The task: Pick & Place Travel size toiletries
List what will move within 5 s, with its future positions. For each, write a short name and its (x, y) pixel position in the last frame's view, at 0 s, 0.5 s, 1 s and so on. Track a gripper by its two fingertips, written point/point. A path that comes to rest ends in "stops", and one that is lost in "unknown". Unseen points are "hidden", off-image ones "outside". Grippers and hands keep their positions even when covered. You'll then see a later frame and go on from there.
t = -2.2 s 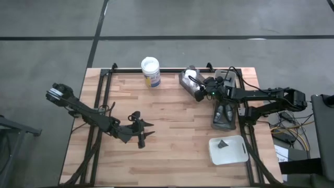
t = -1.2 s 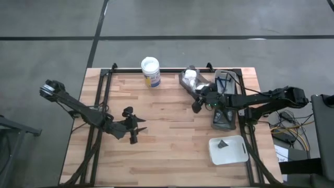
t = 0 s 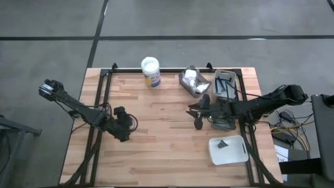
dark blue toiletry tube: hidden hidden hidden hidden hidden hidden (136, 128) (141, 127) (144, 127) (145, 126) (149, 128)
robot's left gripper: (132, 119)/(134, 129) (125, 120)/(127, 130) (125, 123)/(127, 131) (126, 125)/(127, 130) (128, 125)/(129, 129) (134, 126)/(134, 131) (138, 126)/(138, 131) (143, 125)/(143, 130) (146, 124)/(146, 130) (147, 123)/(147, 129) (149, 123)/(149, 129)
robot's right gripper: (186, 111)/(188, 107) (186, 115)/(188, 110) (187, 115)/(189, 110) (187, 114)/(188, 111) (188, 114)/(188, 112) (188, 113)/(188, 112) (188, 114)/(189, 112) (188, 115)/(189, 111) (187, 115)/(189, 111) (180, 119)/(182, 114) (168, 130)/(168, 125)

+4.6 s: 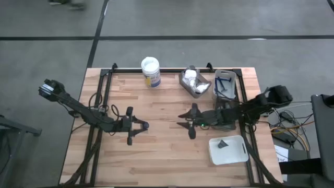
dark blue toiletry tube: (145, 126) (149, 129) (154, 140) (157, 152) (157, 154) (162, 154) (165, 153) (167, 151) stops
robot's left gripper: (147, 123)/(147, 129) (151, 123)/(151, 130) (160, 136)/(159, 142) (160, 153)/(157, 159) (160, 154)/(157, 160) (166, 154)/(163, 160) (169, 153)/(166, 159) (171, 149)/(168, 155) (171, 148)/(168, 154) (171, 148)/(168, 154) (174, 144)/(169, 153)
robot's right gripper: (177, 122)/(179, 116) (167, 130)/(167, 125) (167, 135)/(167, 131) (169, 140)/(167, 133) (169, 141)/(166, 132) (169, 141)/(165, 133) (172, 149)/(167, 141) (173, 151)/(168, 143) (171, 149)/(170, 147) stops

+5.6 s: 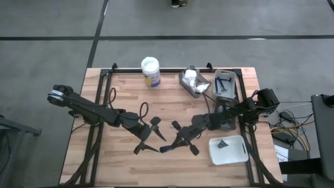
dark blue toiletry tube: (168, 148) (167, 145) (165, 140) (163, 135) (162, 134) (162, 133) (162, 129) (156, 124) (150, 120) (155, 119) (156, 119)
robot's left gripper: (166, 140)/(160, 151) (163, 131)/(160, 142) (161, 132)/(160, 142) (161, 131)/(159, 141) (161, 126)/(161, 134) (161, 128)/(161, 132) (161, 124)/(161, 129) (154, 120)/(153, 125) (148, 115)/(148, 120) (153, 114)/(153, 120) (154, 115)/(154, 120)
robot's right gripper: (171, 148)/(171, 148) (171, 147)/(171, 147) (169, 141)/(169, 141) (167, 137)/(167, 137) (166, 136)/(166, 136) (166, 136)/(165, 135) (169, 137)/(167, 131) (168, 135)/(167, 126) (165, 124)/(164, 114) (162, 123)/(161, 113) (162, 120)/(161, 115)

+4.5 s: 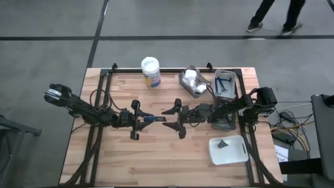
dark blue toiletry tube: (155, 119) (156, 119) (156, 118) (156, 119) (160, 119) (169, 119) (179, 119) (188, 120) (199, 133) (213, 149) (225, 152)
robot's right gripper: (162, 123)/(161, 113) (162, 120)/(161, 115) (162, 118)/(162, 118) (162, 118)/(162, 118) (166, 119)/(166, 119) (174, 118)/(174, 118) (184, 117)/(184, 117) (193, 119)/(193, 119) (202, 130)/(202, 130) (216, 145)/(216, 145) (228, 150)/(228, 150)

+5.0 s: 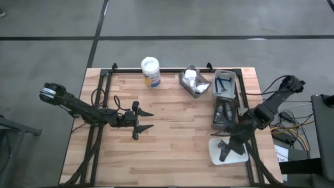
dark blue toiletry tube: (225, 152) (235, 149) hidden hidden hidden hidden hidden hidden hidden (235, 145) (235, 145)
robot's right gripper: (228, 150)/(228, 150) (238, 146)/(238, 146) (239, 142)/(239, 142) (238, 142)/(238, 142) (237, 142)/(237, 142) (236, 143)/(238, 142) (236, 145)/(239, 141) (234, 149)/(236, 144) (221, 161)/(217, 152) (209, 138)/(207, 132) (213, 125)/(212, 121)

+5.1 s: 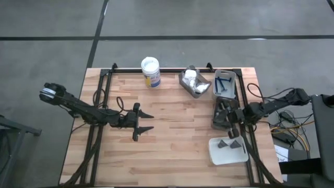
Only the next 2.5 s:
robot's left gripper: (154, 117)/(154, 126) (145, 116)/(144, 126) (136, 113)/(134, 123) (130, 113)/(128, 123) (129, 116)/(128, 125) (130, 113)/(130, 122)

